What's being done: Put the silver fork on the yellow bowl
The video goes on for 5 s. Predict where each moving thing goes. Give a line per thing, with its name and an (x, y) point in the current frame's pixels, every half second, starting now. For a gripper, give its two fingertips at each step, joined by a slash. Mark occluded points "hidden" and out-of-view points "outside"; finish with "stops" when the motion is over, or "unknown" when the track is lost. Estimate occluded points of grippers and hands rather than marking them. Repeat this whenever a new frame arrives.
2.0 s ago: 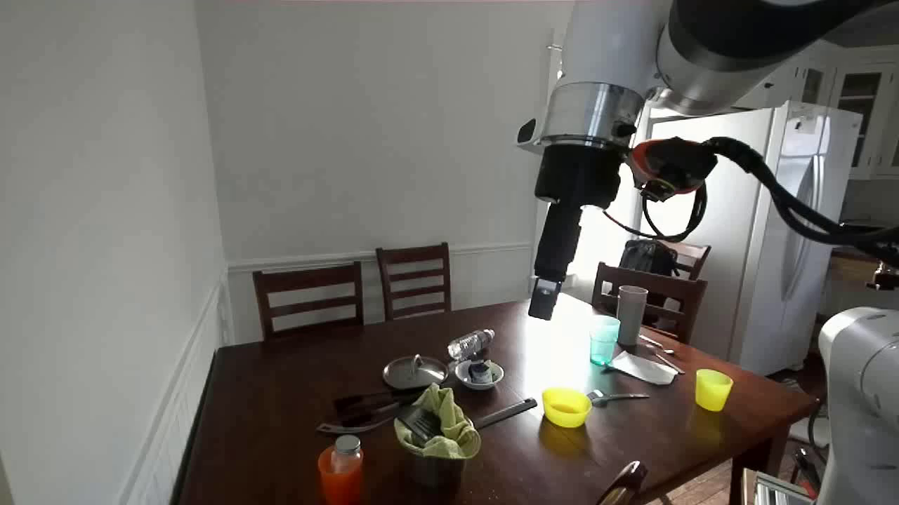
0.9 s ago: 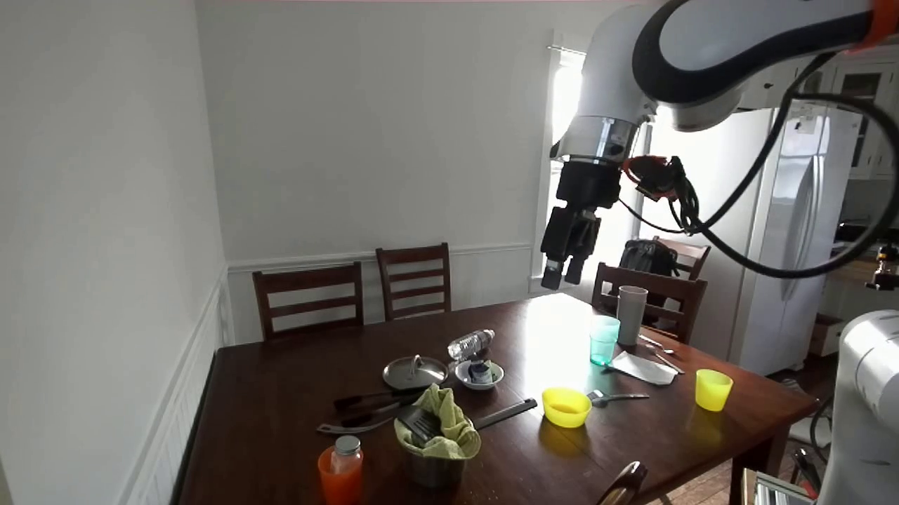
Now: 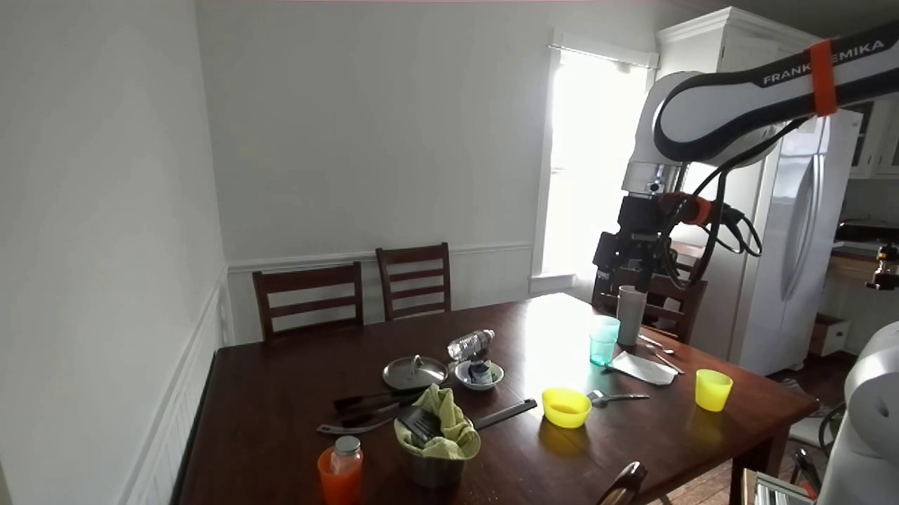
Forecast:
gripper: (639, 290)/(604, 291) (642, 309)/(601, 303) (644, 336)/(605, 324) (643, 350)/(605, 335) (643, 355)/(608, 338) (638, 373)/(608, 355) (635, 392)/(606, 376) (619, 399)/(592, 383) (611, 403)/(594, 392) (605, 399)/(597, 394) (605, 396)/(596, 390)

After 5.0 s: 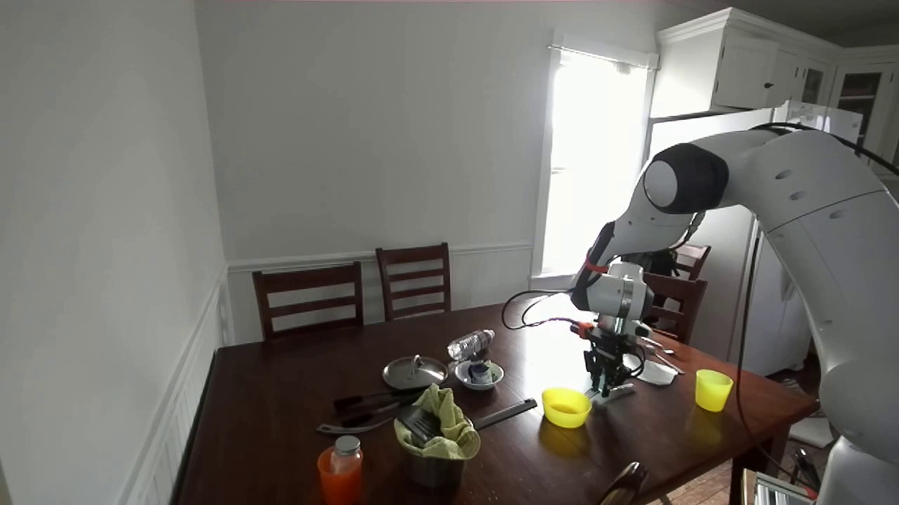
silver fork: (611, 393) (595, 370) (592, 378) (589, 386) (588, 389) (587, 390) (587, 390) (591, 395) stops
gripper: (605, 396)/(596, 390) (591, 380)/(581, 374) (586, 388)/(575, 382) (585, 395)/(574, 390) (585, 400)/(574, 394) (583, 399)/(573, 393) (582, 399)/(572, 393) (584, 400)/(571, 393) (588, 401)/(568, 389) (598, 391)/(567, 375) (616, 363)/(583, 351)

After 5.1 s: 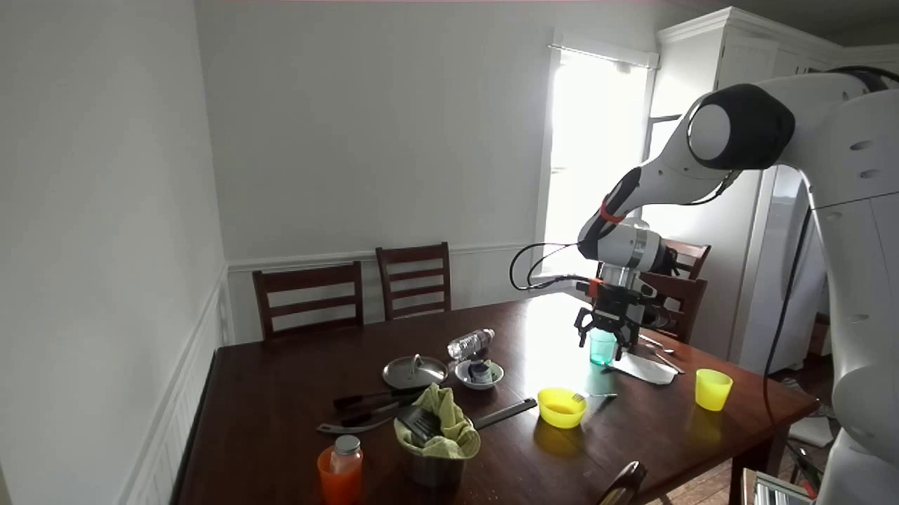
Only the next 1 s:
gripper: (618, 360)/(584, 348) (628, 345)/(593, 337) (634, 341)/(597, 334)

